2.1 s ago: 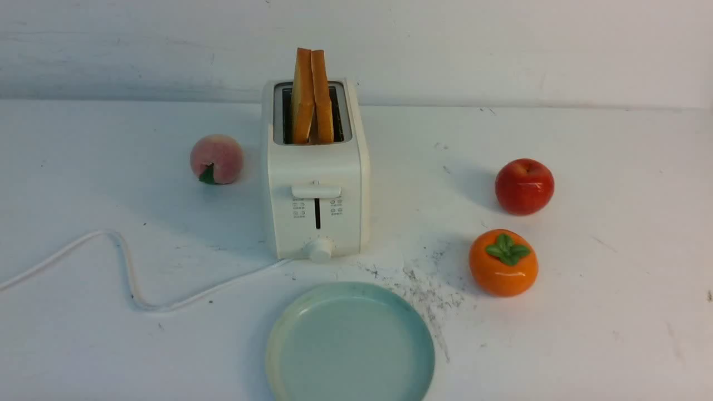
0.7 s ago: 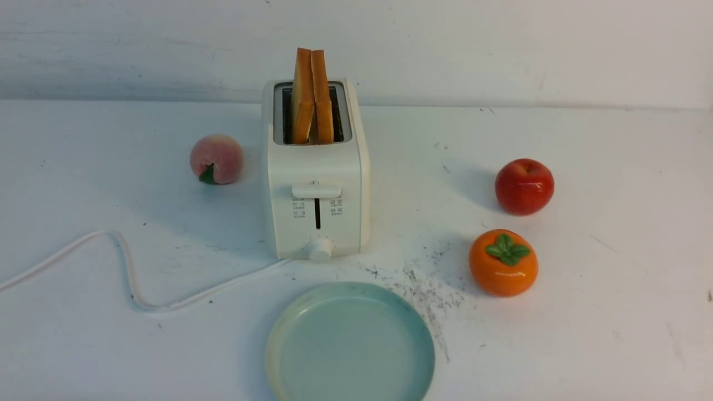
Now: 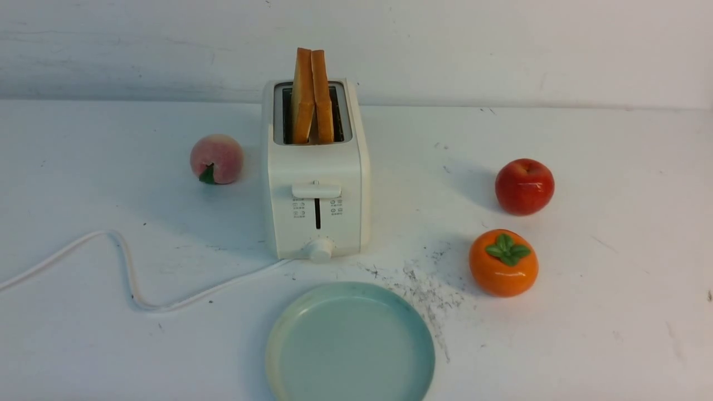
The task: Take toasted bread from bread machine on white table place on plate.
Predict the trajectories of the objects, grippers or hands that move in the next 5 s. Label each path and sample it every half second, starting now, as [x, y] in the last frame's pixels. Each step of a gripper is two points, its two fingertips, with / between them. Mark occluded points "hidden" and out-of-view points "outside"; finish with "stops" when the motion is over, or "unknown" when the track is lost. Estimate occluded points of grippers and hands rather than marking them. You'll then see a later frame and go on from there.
toast slice: [322, 104] [322, 104] [322, 104] [322, 104] [322, 104] [322, 104] [322, 104] [322, 104] [327, 85] [343, 45] [399, 190]
robot's left gripper: outside outside outside/[30, 390] [27, 392]/[21, 373] outside [160, 390]/[160, 390] [158, 394]/[158, 394] [157, 394]/[158, 394] [156, 396]/[157, 395] [155, 399]/[158, 397] outside/[154, 399]
robot's right gripper: outside outside outside [641, 272]/[642, 272] [472, 205]/[473, 205] [354, 141]/[365, 138] [310, 108]/[339, 101] [318, 121]/[345, 111] [320, 116]/[330, 112] [343, 37]/[354, 33] [493, 78]/[507, 72]

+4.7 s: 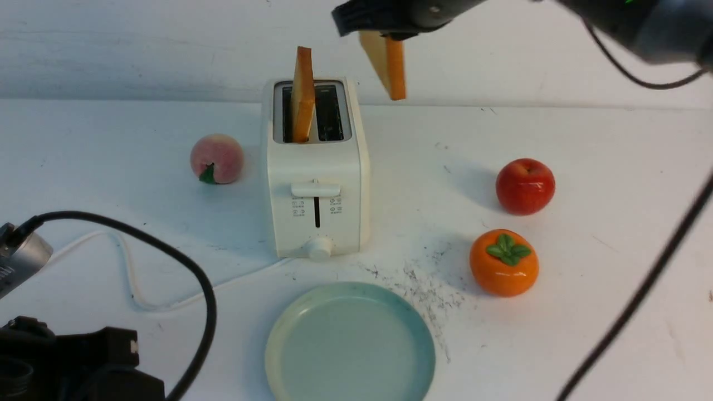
toast slice: [381, 33] [409, 269] [376, 346] [324, 345] [318, 348] [318, 344] [333, 349] stops
light green plate: [350, 351] [350, 351] [350, 351] [348, 351] [339, 351] stops
robot's left gripper: [154, 399]/[157, 397] [147, 399]/[152, 396] [146, 391]/[153, 387] [145, 396]/[154, 391] [145, 396]/[154, 392] [144, 400]/[155, 395] [144, 400]/[155, 395] [150, 360]/[161, 353] [205, 114]/[205, 114] [199, 117]/[199, 117] [275, 124]/[276, 123]
robot's right gripper: [390, 20]/[402, 16] [489, 227]/[501, 221] [361, 337]/[371, 334] [345, 342]/[354, 339] [347, 347]/[356, 344] [343, 345]/[370, 335] [349, 309]/[393, 290] [400, 268]/[433, 254] [645, 283]/[645, 283] outside [709, 396]/[710, 394]

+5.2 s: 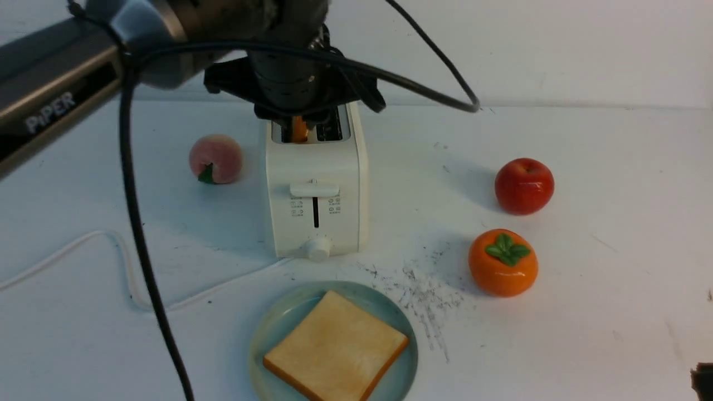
toast slice: [336, 351] [336, 351] [336, 351] [336, 351] [336, 351] [336, 351] [344, 350] [362, 348] [369, 348] [371, 349] [376, 352]
toast slice: [302, 101] [302, 101] [286, 77] [246, 15] [334, 164] [358, 334] [354, 319] [368, 326] [379, 299] [383, 294] [384, 319]
light green plate: [334, 350] [334, 350] [334, 350] [334, 350] [334, 350] [334, 350] [342, 349] [360, 346] [368, 345] [370, 345] [375, 344]
robot's left gripper: [290, 118]/[309, 118] [286, 88]/[326, 94] [308, 108]/[318, 109] outside [343, 183]/[353, 185] [342, 301]/[351, 304] [344, 299]/[354, 300] [335, 319]/[344, 319] [349, 285]/[358, 284] [364, 299]/[373, 297] [342, 328]/[351, 329]
robot's right gripper: [705, 388]/[706, 386] [703, 368]/[705, 366] [702, 350]/[705, 347] [704, 313]/[708, 309] [699, 310]/[705, 305] [694, 338]/[700, 332] stops

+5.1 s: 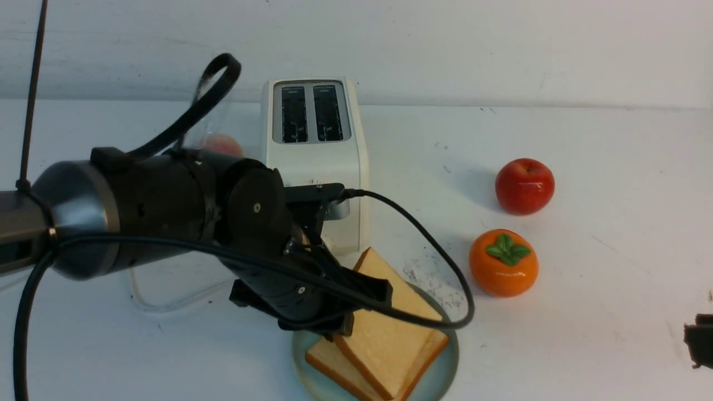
toast slice: [384, 324] [375, 332] [366, 339] stops
robot's left gripper: [337, 329]/[350, 329] [296, 322]/[336, 331] [293, 317]/[297, 318] [288, 297]/[288, 297] [287, 296]/[287, 296] [284, 293]/[284, 293] [278, 292]/[278, 292] [164, 212]/[164, 212] outside outside [76, 311]/[77, 311]
robot's right gripper: [693, 342]/[701, 333] [692, 345]/[702, 335] outside outside outside outside outside outside stops

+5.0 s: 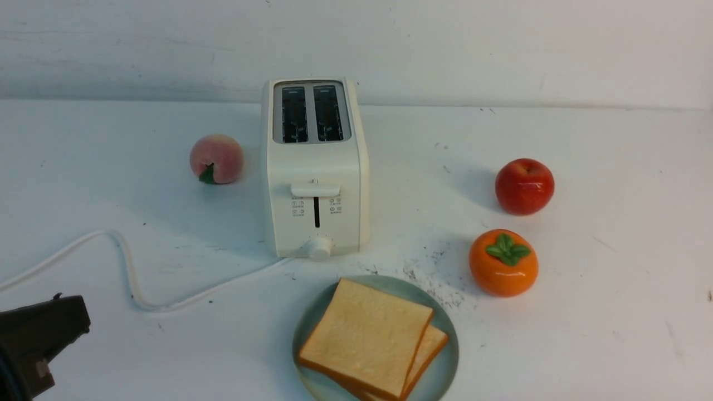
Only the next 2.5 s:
robot's left gripper: [76, 311]/[77, 311] [93, 308]/[95, 308] [150, 371]/[152, 371] [95, 375]/[99, 376] outside outside

